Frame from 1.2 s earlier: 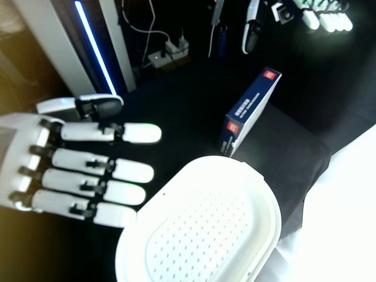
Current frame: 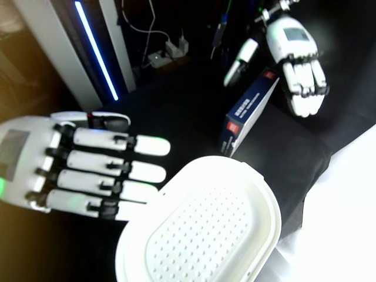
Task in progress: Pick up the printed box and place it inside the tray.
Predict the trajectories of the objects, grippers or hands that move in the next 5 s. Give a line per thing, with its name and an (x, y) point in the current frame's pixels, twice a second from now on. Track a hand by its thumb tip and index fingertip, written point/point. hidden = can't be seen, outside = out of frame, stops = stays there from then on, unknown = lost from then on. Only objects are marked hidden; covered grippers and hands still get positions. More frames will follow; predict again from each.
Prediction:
blue and white printed box: (249, 112) (249, 112) (243, 113) (262, 92) (286, 66) (266, 80) (246, 93) (228, 102) (219, 90) (210, 79) (207, 74)
left robot hand: (129, 122)/(170, 147) (132, 120)/(173, 143) (133, 118)/(177, 138) (136, 117)/(179, 141) (137, 116)/(183, 139) (155, 104)/(204, 119) (173, 92)/(225, 98) (187, 83)/(240, 83) (189, 85)/(232, 88) (190, 87)/(223, 94) (187, 87)/(217, 96)
right robot hand: (226, 85)/(301, 115) (223, 93)/(283, 129) (241, 92)/(258, 112) (258, 67)/(280, 89) (278, 35)/(308, 60) (264, 51)/(287, 77) (249, 67)/(266, 94) (236, 77)/(248, 106) (229, 67)/(242, 100) (223, 57)/(235, 93) (210, 36)/(262, 71)

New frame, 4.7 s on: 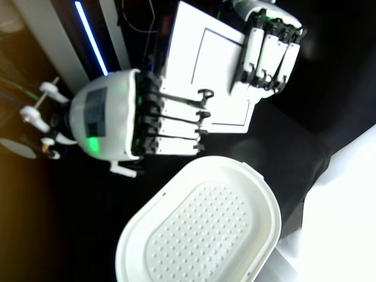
blue and white printed box: (207, 74) (208, 73) (197, 98) (204, 131) (198, 166) (185, 199) (189, 212) (191, 217) (192, 209) (194, 211) (195, 212)
white oval tray: (198, 230) (198, 230) (198, 230) (198, 230) (198, 230) (198, 230) (198, 230) (204, 234) stops
left robot hand: (191, 88)/(220, 96) (185, 87)/(215, 96) (179, 99)/(203, 108) (192, 102)/(213, 106) (192, 127)/(213, 132) (183, 162)/(205, 170) (191, 177)/(214, 187) (196, 184)/(220, 194) (202, 176)/(243, 171) (195, 165)/(243, 154) (176, 138)/(228, 107)
right robot hand: (220, 53)/(233, 91) (203, 25)/(281, 58) (172, 34)/(270, 47) (202, 38)/(305, 45) (223, 36)/(327, 39) (225, 33)/(327, 36) (221, 38)/(315, 41) (217, 41)/(308, 50) (217, 42)/(307, 52) (218, 43)/(305, 52) (215, 37)/(301, 42)

